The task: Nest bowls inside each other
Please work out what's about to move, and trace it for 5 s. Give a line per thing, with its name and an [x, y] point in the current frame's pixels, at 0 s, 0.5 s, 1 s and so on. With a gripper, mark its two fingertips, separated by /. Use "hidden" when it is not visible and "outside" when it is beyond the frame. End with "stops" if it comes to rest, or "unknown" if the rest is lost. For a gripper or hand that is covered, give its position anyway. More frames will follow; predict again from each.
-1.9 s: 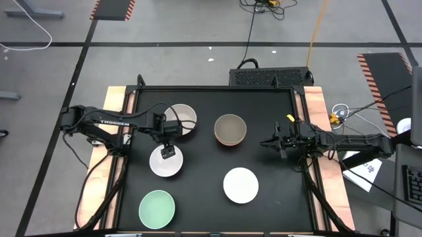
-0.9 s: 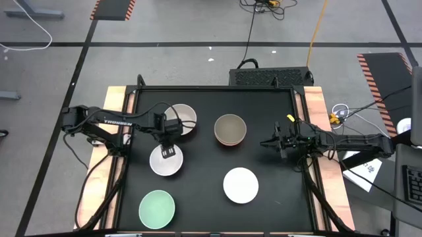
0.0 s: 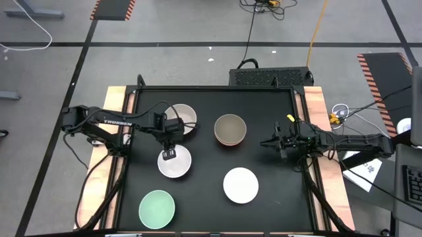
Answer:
white bowl: [175, 161] [183, 159] [196, 146] [208, 134] [222, 122] [229, 115] [227, 118] [227, 125] [224, 130] [220, 131] [220, 132]
grey-brown bowl: [230, 129] [230, 129] [230, 129] [230, 129] [230, 129] [230, 129] [230, 129] [230, 129] [227, 131] [221, 133] [221, 134]
pink bowl: [230, 131] [230, 131] [230, 131] [230, 131] [230, 131] [230, 131] [230, 131] [230, 131] [227, 133] [221, 134] [221, 135]
left gripper: [166, 151]/[165, 148] [173, 150]/[171, 147] [184, 138]/[183, 135] [195, 126]/[194, 123] [209, 113]/[207, 110] [220, 103]/[219, 101] [220, 107]/[219, 104] [220, 114]/[219, 111] [217, 119]/[216, 116] [214, 119]/[214, 117] [215, 121]/[214, 119]

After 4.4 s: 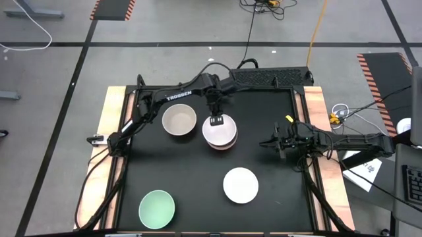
left gripper: [214, 119]/[214, 117] [215, 121]/[214, 118] [215, 122]/[215, 120] [216, 124]/[216, 122] [218, 126]/[218, 123] stops

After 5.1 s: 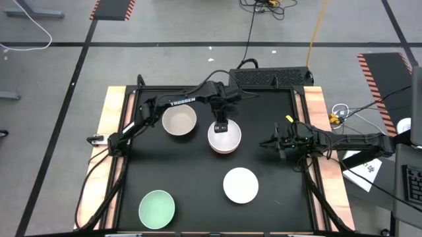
left gripper: [220, 128]/[218, 120] [218, 125]/[217, 121] [217, 125]/[217, 122] [219, 128]/[218, 125] [219, 130]/[218, 127] [218, 132]/[218, 129] [219, 132]/[218, 128] [221, 133]/[218, 126] [222, 133]/[218, 124] [224, 127]/[215, 123] [214, 117]/[203, 119]

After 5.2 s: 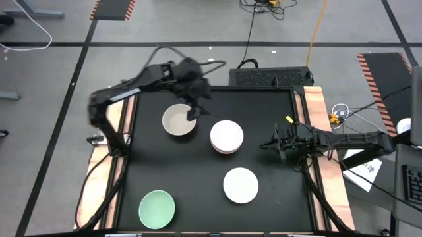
left gripper: [209, 113]/[196, 117] [186, 121]/[183, 107] [177, 127]/[175, 116] [172, 129]/[172, 121] [164, 134]/[165, 126] [163, 140]/[164, 132] [164, 145]/[164, 137] stops
right gripper: [259, 147]/[259, 145] [259, 147]/[259, 145] [258, 145]/[258, 143] [258, 144]/[258, 142] [258, 144]/[258, 142] [258, 144]/[258, 142] [258, 143]/[258, 141] [259, 142]/[259, 140] [260, 142]/[260, 140] [262, 150]/[262, 148] [265, 158]/[264, 156]

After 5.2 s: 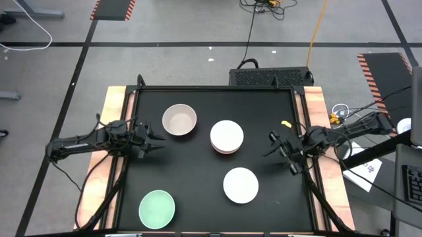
right gripper: [263, 157]/[262, 155] [255, 167]/[253, 166] [258, 177]/[253, 173] [260, 182]/[253, 177] [259, 181]/[252, 177] [259, 180]/[251, 177] [258, 178]/[251, 177] [257, 177]/[250, 177] [256, 176]/[250, 177] [254, 175]/[250, 176] [252, 171]/[249, 172]

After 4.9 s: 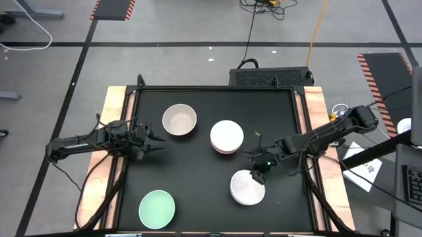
white bowl: [247, 188] [245, 182] [250, 176] [254, 169] [258, 162] [256, 156] [254, 150] [251, 144] [246, 138] [242, 131] [239, 127]
right gripper: [253, 172]/[250, 174] [248, 165]/[245, 167] [254, 158]/[251, 160] [259, 152]/[257, 154] [265, 145]/[262, 147] [263, 139]/[261, 141] [262, 134]/[259, 136] [259, 128]/[257, 130] [254, 122]/[251, 124] [249, 116]/[246, 118] [245, 112]/[243, 114]

